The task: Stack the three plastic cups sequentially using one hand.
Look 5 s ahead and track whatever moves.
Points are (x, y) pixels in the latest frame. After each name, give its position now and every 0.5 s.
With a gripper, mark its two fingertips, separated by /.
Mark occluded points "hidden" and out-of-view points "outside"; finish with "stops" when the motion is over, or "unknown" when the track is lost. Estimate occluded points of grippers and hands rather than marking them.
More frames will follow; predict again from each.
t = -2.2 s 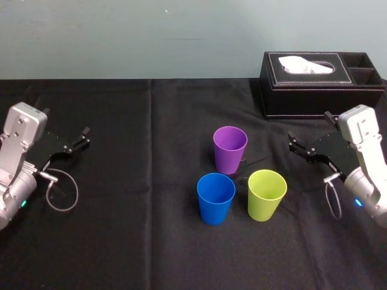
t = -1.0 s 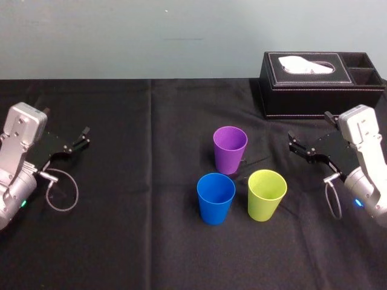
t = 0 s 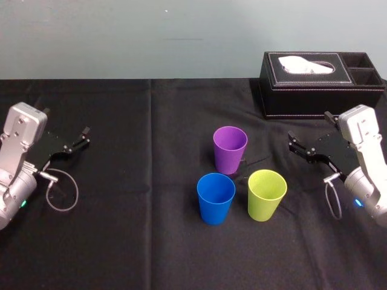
robot's right gripper: (290, 130)/(324, 113) (305, 132)/(340, 118) (322, 147)/(356, 130) (321, 193)/(348, 169) (297, 224)/(321, 197) (279, 220)/(302, 194) (267, 215)/(290, 188) (254, 203)/(277, 177) (249, 195)/(272, 171) (251, 192)/(269, 173) (252, 192)/(269, 174)

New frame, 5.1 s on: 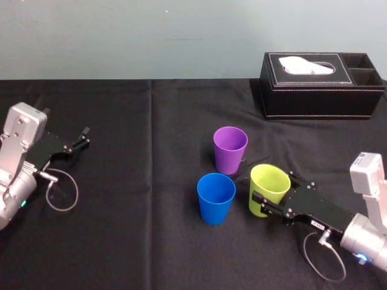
lime green plastic cup: (268, 190) (290, 163) (280, 138) (257, 122) (244, 118) (236, 118) (235, 125) (235, 129) (233, 135) (231, 141) (230, 145)
robot's right gripper: (253, 190)/(271, 172) (276, 164)/(299, 146) (263, 140)/(287, 120) (238, 121)/(262, 103) (226, 115)/(248, 98) (220, 117)/(242, 101) (219, 125)/(240, 109) (219, 129)/(240, 113) (216, 131)/(244, 110) (217, 129)/(246, 108) (237, 146)/(266, 125)

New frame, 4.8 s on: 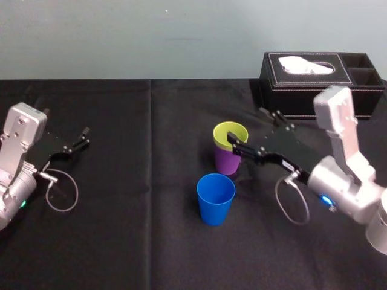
blue plastic cup: (215, 198) (215, 198) (215, 198) (215, 198) (215, 198) (215, 198) (215, 198) (217, 196) (244, 177) (266, 149) (261, 126)
robot's right gripper: (229, 132)/(259, 111) (248, 179)/(275, 155) (237, 219)/(262, 190) (220, 217)/(244, 188) (202, 211)/(225, 183) (196, 206)/(220, 180) (199, 202)/(216, 183) (199, 202)/(216, 183) (225, 182)/(246, 163) (253, 151)/(276, 132) (235, 122)/(258, 104)

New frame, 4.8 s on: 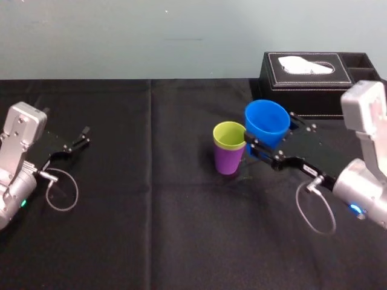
blue plastic cup: (265, 129) (254, 122) (243, 115) (236, 114) (235, 119) (235, 120) (230, 141) stops
robot's right gripper: (246, 132)/(269, 114) (222, 114)/(245, 98) (218, 112)/(240, 97) (220, 115)/(241, 101) (218, 121)/(239, 107) (217, 122)/(240, 107) (215, 124)/(244, 105) (235, 110)/(267, 93) (287, 116)/(322, 104) (305, 131)/(340, 122) (305, 130)/(340, 121)

